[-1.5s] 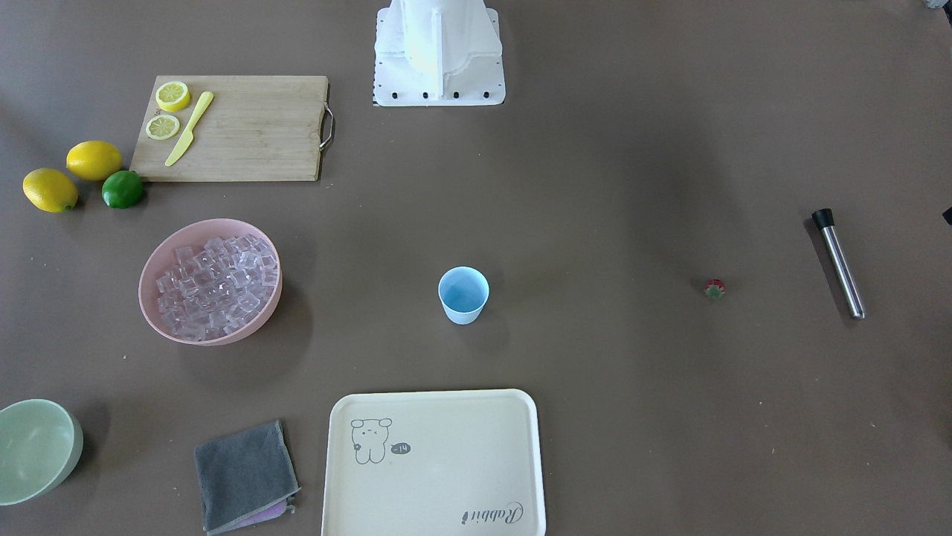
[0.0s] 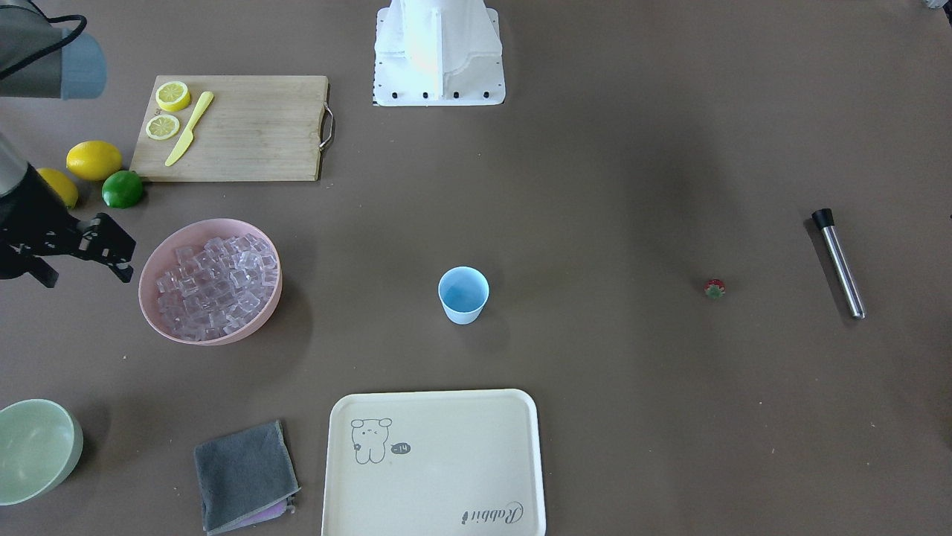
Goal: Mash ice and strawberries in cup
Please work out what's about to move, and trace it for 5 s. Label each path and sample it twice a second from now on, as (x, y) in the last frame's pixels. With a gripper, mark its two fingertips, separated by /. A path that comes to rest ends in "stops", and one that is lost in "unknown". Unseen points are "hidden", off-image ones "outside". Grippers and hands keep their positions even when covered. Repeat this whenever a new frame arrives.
robot's right gripper: (149, 279)/(80, 283) (212, 274)/(148, 277) (239, 275)/(182, 281) (257, 277)/(203, 285) (255, 277)/(207, 284) (249, 280)/(207, 285) (252, 281)/(210, 286) (252, 282)/(218, 286) (255, 281)/(227, 284) stops

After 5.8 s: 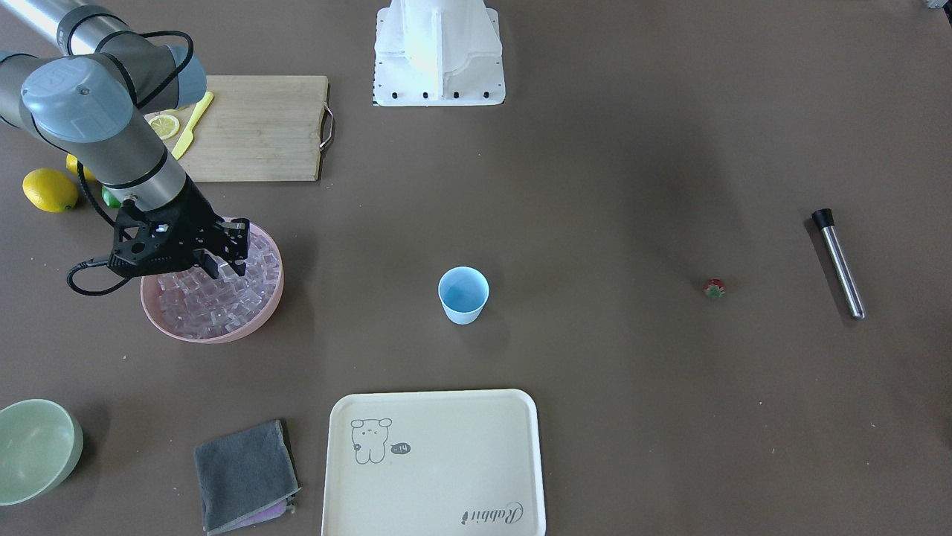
clear ice cube: (228, 271) (326, 259) (420, 250) (449, 277) (465, 295) (464, 299) stops
robot's right gripper: (257, 273)/(233, 276) (338, 250)/(311, 252) (441, 254)/(415, 255) (480, 286)/(455, 287) (479, 291)/(456, 292) (478, 287)/(456, 289) (494, 285)/(446, 289) (448, 287)/(392, 292) (314, 248)/(255, 244) (236, 253)/(177, 247) (226, 256)/(172, 247)

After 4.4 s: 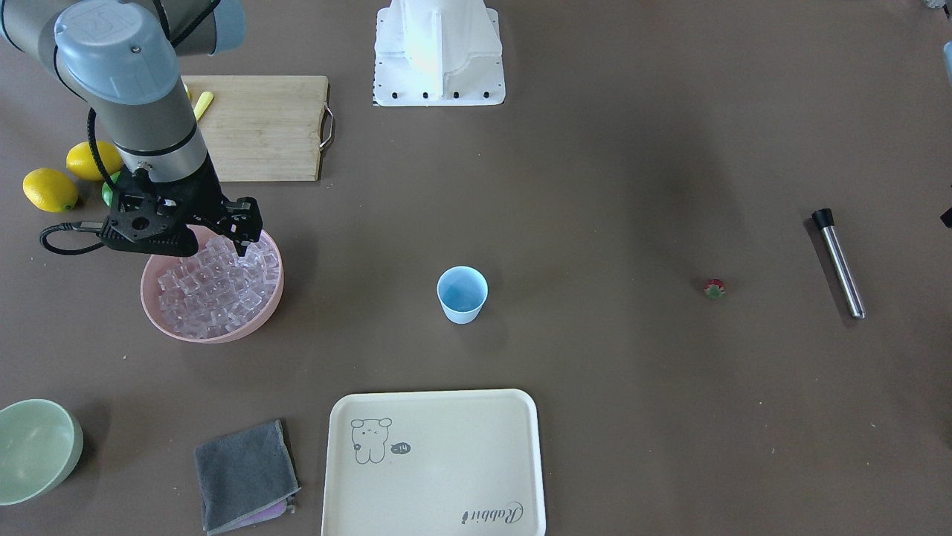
robot's right gripper: (243, 253)/(183, 246) (224, 255)/(168, 247) (241, 262)/(188, 253) (253, 278)/(201, 271) (255, 278)/(205, 271) (254, 276)/(203, 269) (258, 273)/(208, 267) (257, 272)/(210, 267) (252, 271)/(217, 268) stops

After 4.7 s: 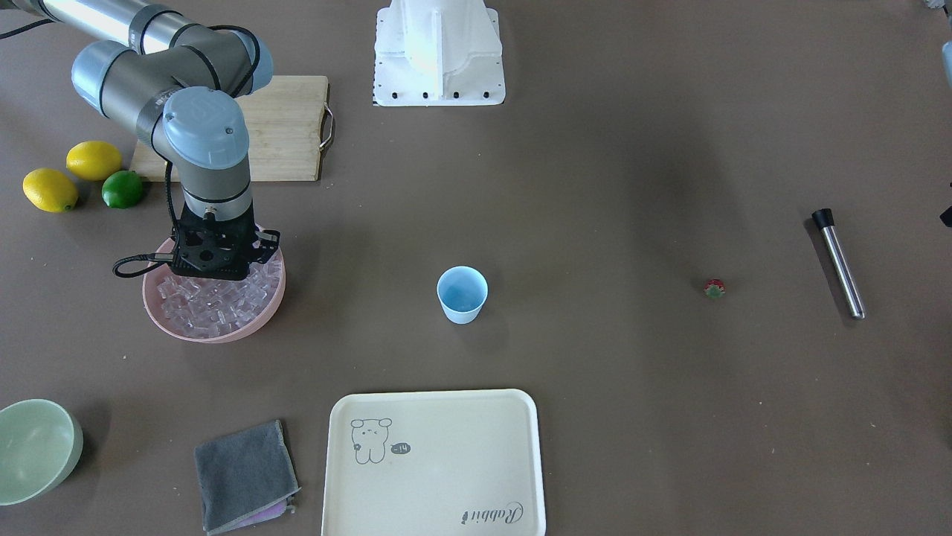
robot's right gripper: (248, 271)/(220, 268) (246, 267)/(216, 264) (248, 258)/(216, 255) (252, 256)/(222, 253) (247, 255)/(227, 253) (244, 249)/(223, 246) (305, 261)/(283, 259) (419, 294)/(398, 293) (460, 293)/(439, 292) (465, 294)/(445, 294) (470, 293)/(450, 293)

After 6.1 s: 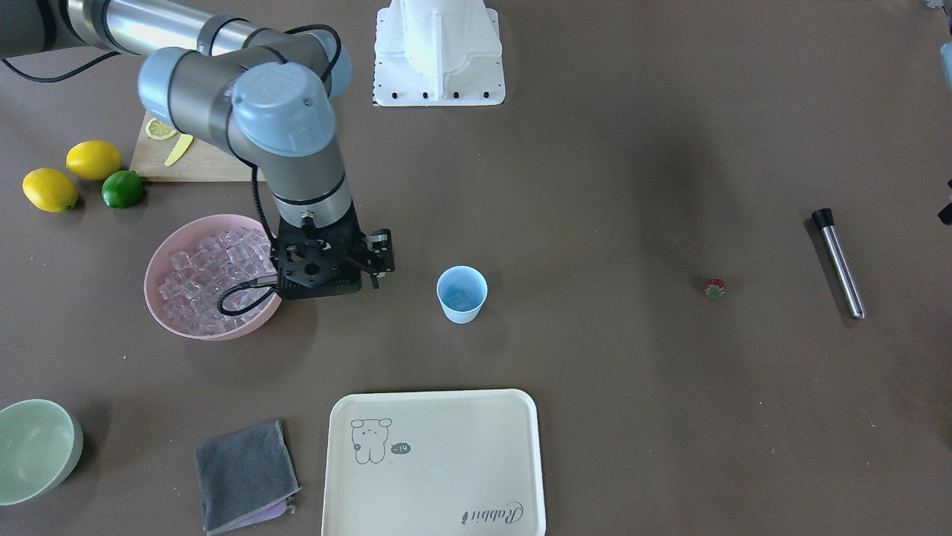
robot's left gripper: outside/(945, 222) outside/(944, 223) outside/(937, 223) outside/(937, 223) outside/(937, 224) outside/(935, 224) outside/(934, 224) outside/(930, 226) stops
robot's right gripper: (377, 287)/(321, 292) (288, 261)/(232, 268) (244, 269)/(191, 282) (241, 283)/(192, 301) (240, 291)/(193, 309) (225, 300)/(180, 317) (224, 302)/(183, 318) (219, 306)/(191, 316) (211, 309)/(198, 314) (208, 310)/(198, 314) (215, 308)/(191, 316)

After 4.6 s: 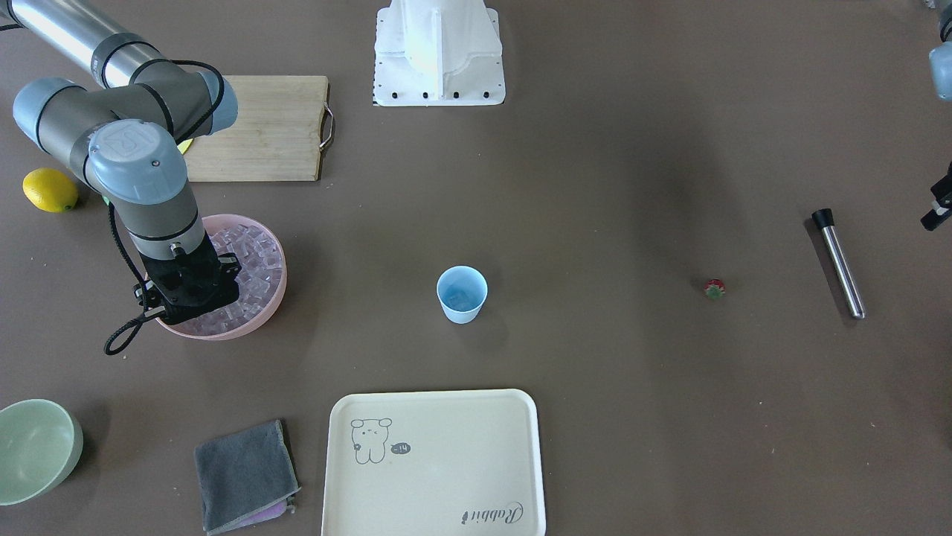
robot's right gripper: (209, 310)/(198, 314) (215, 307)/(190, 317) (218, 306)/(184, 318) (216, 306)/(191, 316) (210, 310)/(196, 315) (215, 308)/(191, 316) (225, 303)/(180, 319) (224, 304)/(185, 318) (217, 308)/(198, 314) (205, 289)/(189, 293) (243, 258)/(226, 261)

